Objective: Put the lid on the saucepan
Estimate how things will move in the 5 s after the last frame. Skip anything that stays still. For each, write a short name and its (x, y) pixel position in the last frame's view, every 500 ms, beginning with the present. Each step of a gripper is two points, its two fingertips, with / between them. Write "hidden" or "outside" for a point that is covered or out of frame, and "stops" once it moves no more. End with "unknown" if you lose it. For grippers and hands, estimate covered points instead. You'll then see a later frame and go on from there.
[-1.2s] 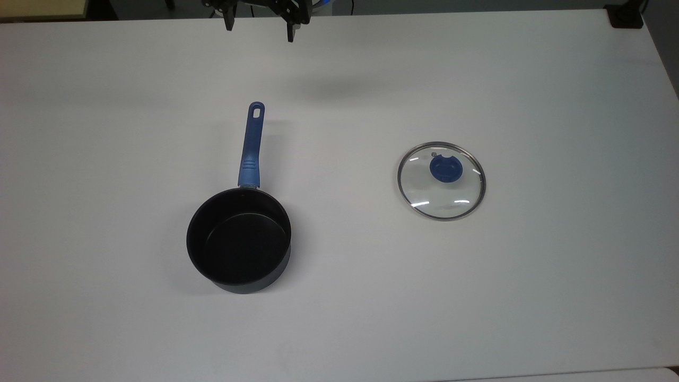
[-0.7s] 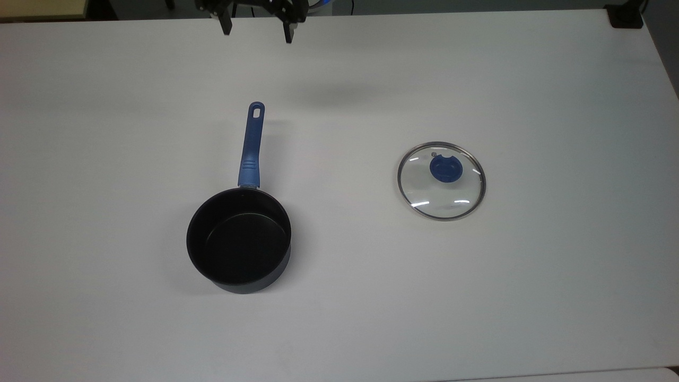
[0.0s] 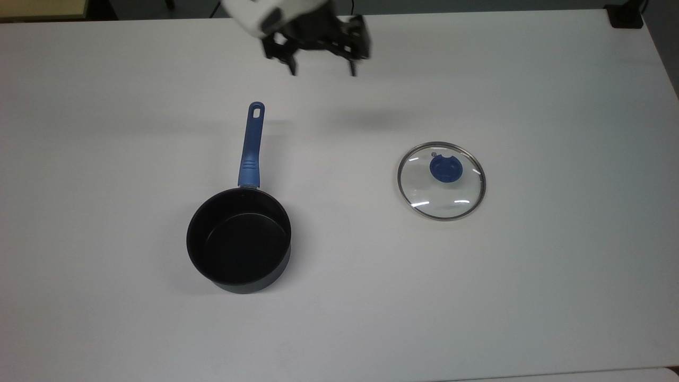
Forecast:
glass lid with blue knob: (442, 180) (442, 180) (442, 180) (442, 180) (444, 181) (445, 182) (437, 175) (380, 167) (308, 185) (266, 209) (251, 221)
gripper: (301, 76)/(355, 76) (395, 131)/(447, 135) (413, 150)/(460, 154) (424, 166)/(469, 172) (429, 168)/(472, 175) (434, 171)/(466, 176) (429, 164)/(462, 170) (371, 147)/(405, 157) (292, 164)/(325, 179) (247, 192)/(277, 209) (242, 202)/(270, 220)

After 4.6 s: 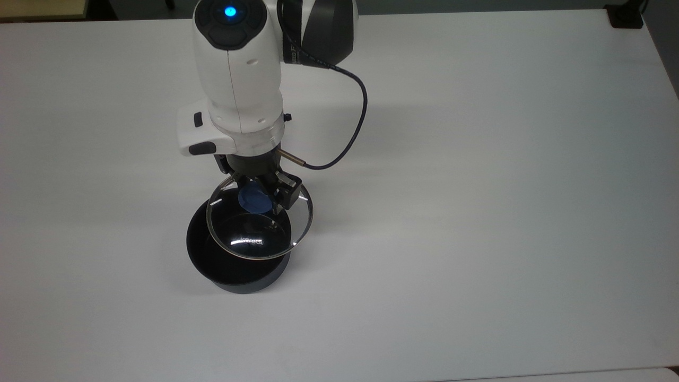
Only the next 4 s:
glass lid with blue knob: (260, 214) (249, 224) (242, 227) (238, 231) (235, 236) (234, 240) (234, 240) stops
gripper: (247, 194)/(277, 211) (238, 204)/(266, 223) (228, 207)/(254, 227) (225, 210)/(251, 231) (222, 215)/(246, 237) (222, 220)/(246, 242) (221, 220)/(248, 241) (230, 208)/(262, 229) (233, 198)/(274, 225)

